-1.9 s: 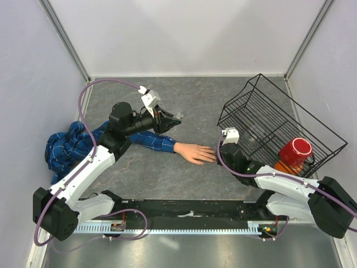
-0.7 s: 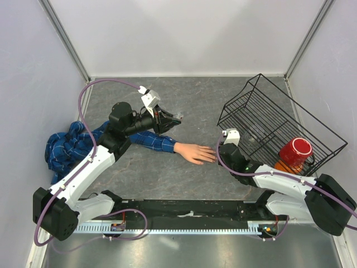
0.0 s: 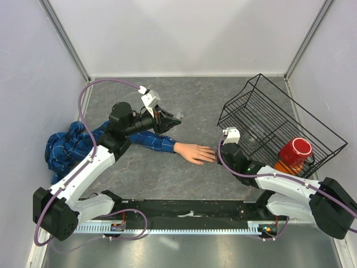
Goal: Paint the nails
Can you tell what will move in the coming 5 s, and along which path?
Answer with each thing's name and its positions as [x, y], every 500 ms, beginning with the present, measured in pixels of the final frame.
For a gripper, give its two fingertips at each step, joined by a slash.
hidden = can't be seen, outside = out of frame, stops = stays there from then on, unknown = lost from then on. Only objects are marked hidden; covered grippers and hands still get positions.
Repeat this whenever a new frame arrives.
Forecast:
clear nail polish bottle: [178, 117] [178, 117] [178, 117] [178, 117] [178, 117] [178, 117] [178, 117] [178, 117] [178, 120] [180, 129] [181, 135]
black nail polish brush cap: [218, 159] [219, 160] [218, 160] [217, 159] [218, 159] [218, 159] [218, 160] [219, 160] [217, 151] [213, 129] [206, 114]
robot's left gripper: [180, 119]/[180, 120] [180, 119]/[180, 120] [179, 119]/[180, 120] [179, 119]/[180, 120] [180, 119]/[181, 120] [180, 119]/[181, 120] [180, 119]/[181, 120] [180, 119]/[181, 120] [179, 118]/[180, 120] [183, 127]/[184, 129] [183, 136]/[183, 138]
robot's right gripper: [218, 151]/[219, 151] [220, 153]/[222, 153] [219, 153]/[220, 152] [217, 151]/[219, 151] [219, 152]/[220, 152] [219, 152]/[221, 152] [220, 152]/[222, 152] [220, 152]/[221, 152] [218, 145]/[220, 145] [216, 118]/[218, 117] [205, 108]/[206, 107]

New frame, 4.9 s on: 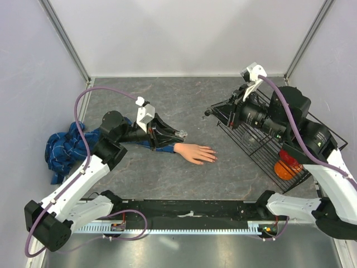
clear nail polish bottle: [181, 135] [182, 135] [183, 136] [183, 136] [183, 136] [183, 137] [183, 137] [183, 137] [183, 138] [182, 142] [178, 141]
black nail polish brush cap: [208, 113] [197, 120] [188, 126] [188, 126] [187, 127] [187, 127] [186, 129] [186, 130] [185, 133] [184, 137] [182, 135]
robot's right gripper: [210, 108]/[211, 107] [194, 116]/[196, 115] [189, 120]/[191, 119] [189, 121]/[190, 120] [188, 122]/[190, 121] [188, 121]/[189, 120] [187, 123]/[188, 122] [187, 125]/[188, 123] [185, 128]/[186, 127] [184, 134]/[185, 133] [182, 131]/[184, 131]

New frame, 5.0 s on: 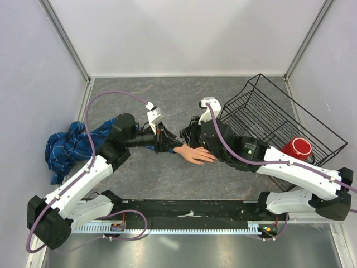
clear nail polish bottle: [178, 141] [177, 137] [180, 143] [182, 148] [181, 147] [176, 140] [173, 133] [183, 138] [186, 145] [186, 147] [176, 138]
black nail polish brush cap: [182, 135] [180, 133] [183, 138] [186, 142] [185, 141] [179, 134] [178, 127] [186, 132] [189, 138] [189, 139] [178, 133]
robot's left gripper: [182, 141]/[182, 143] [183, 136]/[183, 138] [186, 141]/[186, 142] [185, 152]/[184, 153] [185, 151]/[185, 153] [181, 139]/[181, 140] [177, 134]/[178, 136] [185, 138]/[185, 140] [188, 150]/[187, 151] [188, 149]/[187, 151] [178, 137]/[179, 139]
robot's right gripper: [182, 131]/[184, 131] [177, 136]/[188, 133] [186, 144]/[199, 133] [185, 144]/[191, 134] [184, 144]/[184, 143] [181, 133]/[183, 133] [176, 129]/[180, 129] [189, 138]/[204, 129] [183, 147]/[191, 137] [187, 141]/[187, 141] [179, 132]/[179, 132]

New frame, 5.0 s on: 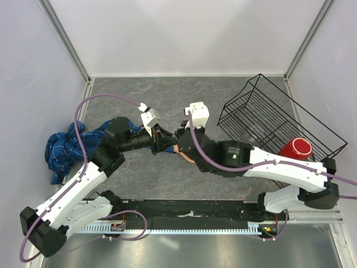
clear nail polish bottle: [176, 138] [175, 129] [187, 142] [186, 145] [186, 146] [184, 143] [179, 139] [178, 139] [181, 142] [185, 146] [184, 143]
black nail polish brush cap: [178, 133] [177, 122] [189, 135] [189, 138] [190, 139] [187, 136] [182, 133] [182, 134] [185, 136] [188, 139] [187, 136]
robot's left gripper: [178, 138]/[179, 139] [177, 129]/[178, 131] [189, 143]/[189, 144] [189, 147]/[188, 149] [189, 148]/[188, 149] [189, 147]/[188, 148] [178, 141]/[179, 142] [185, 138]/[186, 140] [188, 149]/[188, 151] [188, 150]/[187, 152] [183, 143]/[184, 145]
robot's right gripper: [179, 132]/[179, 132] [174, 140]/[191, 136] [187, 140]/[201, 130] [186, 144]/[190, 139] [185, 142]/[191, 135] [188, 137]/[188, 137] [179, 133]/[179, 133] [181, 140]/[197, 134] [181, 144]/[190, 136] [186, 143]/[187, 143] [183, 137]/[183, 137]

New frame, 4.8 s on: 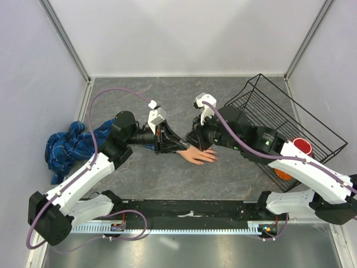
robot's left gripper: [187, 144]/[187, 146] [182, 138]/[183, 140] [188, 142]/[188, 144] [188, 151]/[188, 153] [188, 146]/[188, 148] [182, 140]/[183, 142] [189, 143]/[189, 144] [189, 150]/[188, 152] [189, 152]/[189, 153] [185, 138]/[186, 139] [182, 132]/[183, 134]
robot's right gripper: [186, 138]/[186, 138] [182, 131]/[182, 131] [192, 136]/[203, 129] [183, 146]/[189, 138] [186, 138]/[186, 138] [182, 132]/[183, 132] [190, 140]/[201, 134] [185, 148]/[191, 141] [186, 142]/[188, 140] [185, 130]/[185, 130] [177, 130]/[189, 128]

